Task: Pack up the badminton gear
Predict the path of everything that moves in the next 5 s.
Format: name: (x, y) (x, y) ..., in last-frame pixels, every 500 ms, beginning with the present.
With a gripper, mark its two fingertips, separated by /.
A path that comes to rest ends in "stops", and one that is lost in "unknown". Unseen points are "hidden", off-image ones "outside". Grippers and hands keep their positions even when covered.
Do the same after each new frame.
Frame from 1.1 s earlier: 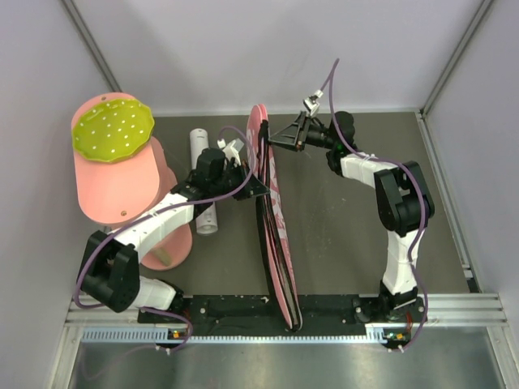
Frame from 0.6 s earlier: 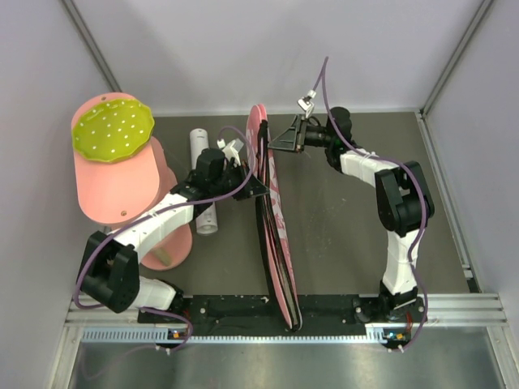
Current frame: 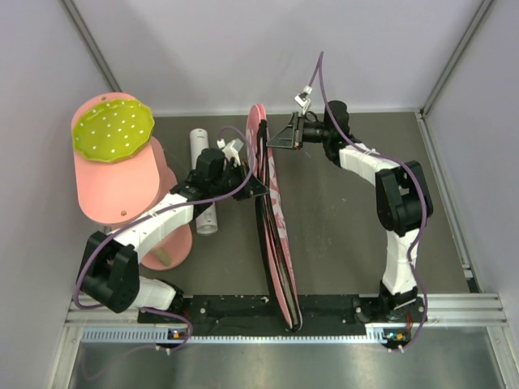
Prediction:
robot's left gripper: (269, 191)/(269, 191) (268, 190)/(268, 190) (262, 190)/(272, 186) (245, 146)/(263, 139) (256, 141)/(264, 137) (253, 135)/(263, 130) (254, 133)/(259, 130) (247, 130)/(251, 128) (240, 129)/(258, 121) (244, 173)/(264, 170) (266, 202)/(270, 201)
robot's right gripper: (266, 145)/(266, 145) (265, 144)/(265, 144) (264, 147)/(264, 147) (264, 148)/(264, 148) (264, 148)/(264, 148) (263, 148)/(263, 148) (262, 155)/(262, 155) (268, 207)/(268, 207) (287, 247)/(287, 247) (283, 244)/(283, 244) (284, 243)/(284, 243)

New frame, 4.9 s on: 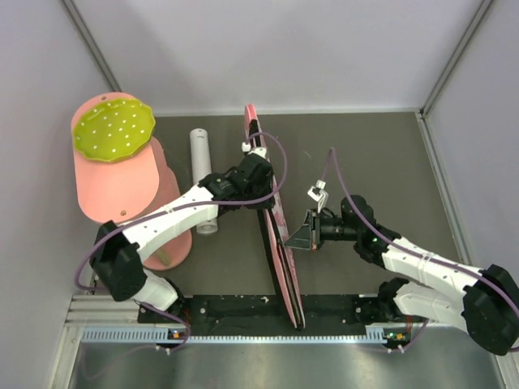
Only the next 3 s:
pink racket bag: (274, 216) (265, 198) (248, 181) (244, 171) (245, 177) (283, 184) (291, 191)
robot's left gripper: (264, 202)/(272, 202) (260, 183)/(260, 183) (245, 166)/(245, 166) (243, 158)/(243, 158) (244, 163)/(244, 163) (275, 167)/(278, 166) (248, 163)/(264, 162)
robot's right gripper: (283, 243)/(283, 243) (287, 241)/(287, 241) (298, 264)/(298, 264) (313, 284)/(313, 284) (301, 265)/(307, 263) (300, 248)/(310, 243) (308, 241)/(321, 237)

